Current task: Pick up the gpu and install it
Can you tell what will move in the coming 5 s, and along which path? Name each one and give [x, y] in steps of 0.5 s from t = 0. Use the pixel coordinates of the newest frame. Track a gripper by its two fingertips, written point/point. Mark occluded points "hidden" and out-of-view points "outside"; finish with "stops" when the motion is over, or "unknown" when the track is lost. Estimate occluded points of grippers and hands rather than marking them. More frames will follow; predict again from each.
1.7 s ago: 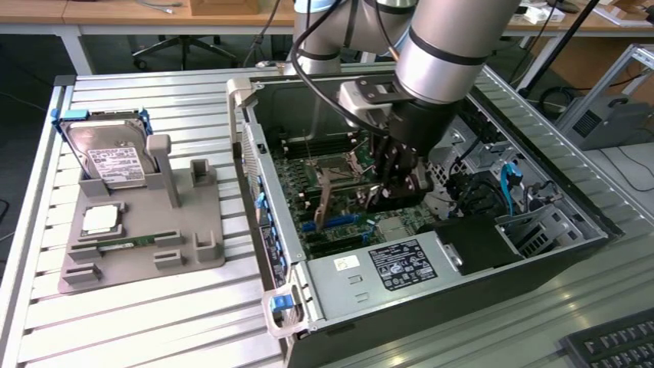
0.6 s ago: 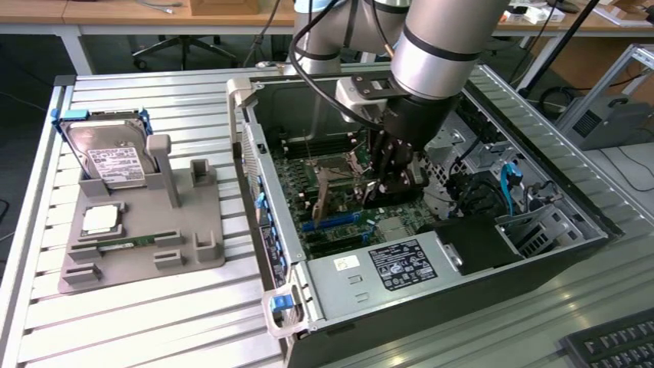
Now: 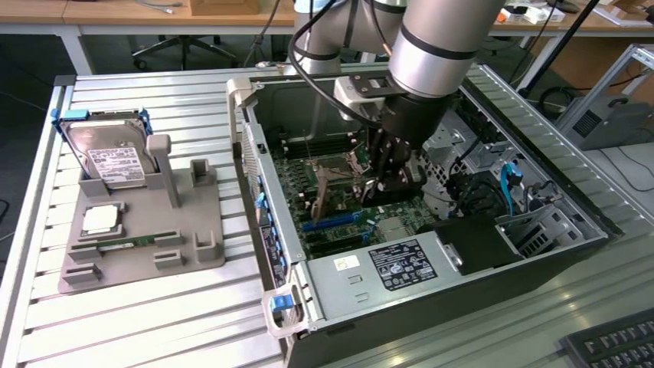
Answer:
graphics card: [367, 193] [364, 191] [361, 189] [359, 188] [356, 187] [353, 186] [350, 187] [348, 187] [346, 189] stops
robot gripper: [389, 190]/[387, 184] [386, 188]/[384, 182] [383, 186]/[381, 180] [380, 185]/[378, 179] [377, 184]/[375, 178] [373, 183]/[371, 177] [370, 184]/[368, 178] [368, 184]/[366, 178] [365, 186]/[363, 180] [363, 188]/[361, 182] [361, 190]/[359, 184]

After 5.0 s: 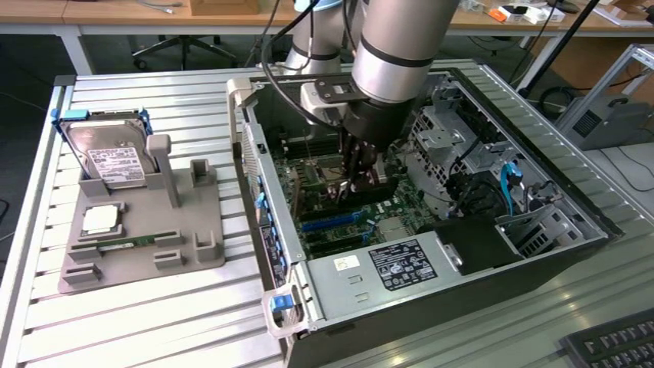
graphics card: [343, 193] [340, 197] [337, 200] [336, 202] [335, 205] [333, 207] stops
robot gripper: [361, 190]/[359, 184] [357, 194]/[355, 188] [353, 197]/[350, 191] [351, 199]/[349, 193] [349, 202]/[347, 195] [347, 204]/[345, 198] [345, 206]/[343, 200] stops

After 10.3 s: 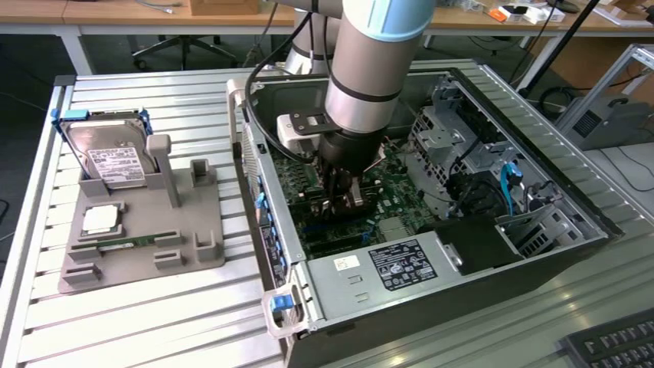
robot gripper: [342, 216]/[338, 201] [343, 212]/[339, 195] [344, 204]/[340, 188] [344, 200]/[340, 185] [344, 196]/[340, 182] [357, 195]/[353, 183] [373, 192]/[371, 185] [372, 192]/[370, 186] [369, 192]/[367, 186] [360, 193]/[358, 187] [353, 194]/[351, 188]

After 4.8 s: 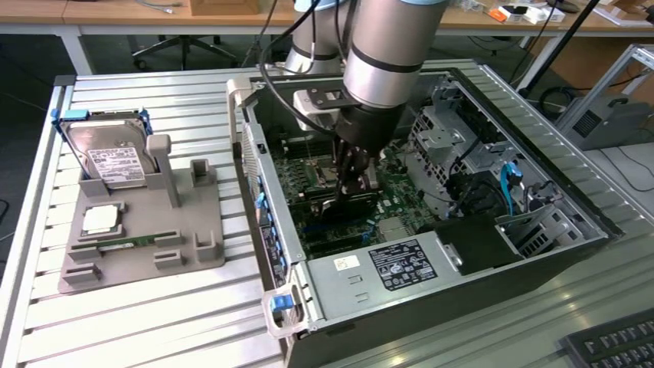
robot gripper: [355, 194]/[353, 188] [351, 195]/[349, 189] [348, 195]/[346, 189] [344, 196]/[342, 189] [341, 196]/[338, 190] [337, 196]/[335, 190] [333, 196]/[331, 190] [331, 197]/[329, 191] [331, 199]/[329, 193] [331, 197]/[329, 191] [332, 192]/[330, 186]

